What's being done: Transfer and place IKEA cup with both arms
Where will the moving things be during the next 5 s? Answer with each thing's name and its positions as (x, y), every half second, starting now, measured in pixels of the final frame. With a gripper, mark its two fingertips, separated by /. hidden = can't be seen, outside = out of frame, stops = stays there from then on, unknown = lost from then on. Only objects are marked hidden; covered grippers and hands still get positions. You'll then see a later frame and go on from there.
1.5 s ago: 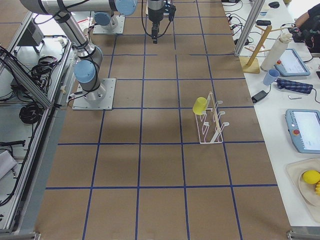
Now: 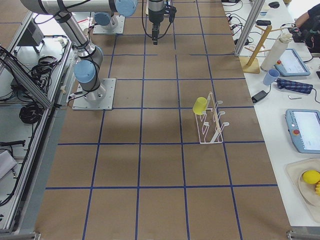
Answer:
robot's right gripper: (158, 34)/(156, 44) (161, 40)/(159, 51) (171, 52)/(170, 63) (180, 70)/(183, 81) (191, 84)/(196, 95) (195, 91)/(201, 102) (197, 96)/(202, 108) (198, 96)/(202, 107) (198, 97)/(202, 108) (198, 98)/(202, 109) (199, 100)/(202, 108)

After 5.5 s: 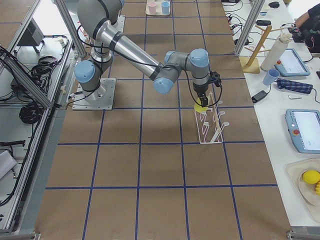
yellow cup: (201, 104) (200, 97) (194, 77) (185, 50) (178, 26) hidden hidden hidden hidden hidden hidden
robot's left gripper: outside outside outside outside outside outside outside outside outside (163, 1)/outside (164, 1)/outside
robot's right gripper: (200, 98)/(204, 107) (200, 92)/(203, 100) (193, 74)/(196, 82) (186, 46)/(187, 54) (176, 18)/(176, 27) outside/(170, 3) outside stops

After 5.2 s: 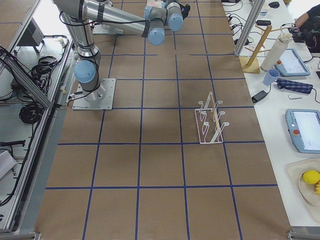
robot's left gripper: (165, 1)/outside (166, 0)/outside outside outside outside outside outside (164, 3)/(164, 3) outside outside outside
robot's right gripper: outside outside outside outside outside/(168, 0) outside/(171, 4) (191, 0)/(181, 12) (191, 9)/(180, 21) (181, 22)/(172, 34) (169, 34)/(163, 45) (160, 35)/(157, 45)

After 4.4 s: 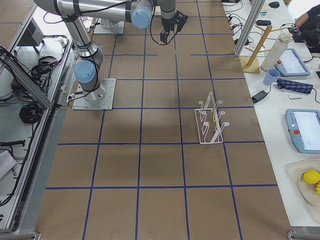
robot's right gripper: (172, 31)/(165, 43) (161, 34)/(158, 45) (158, 37)/(155, 47) stops

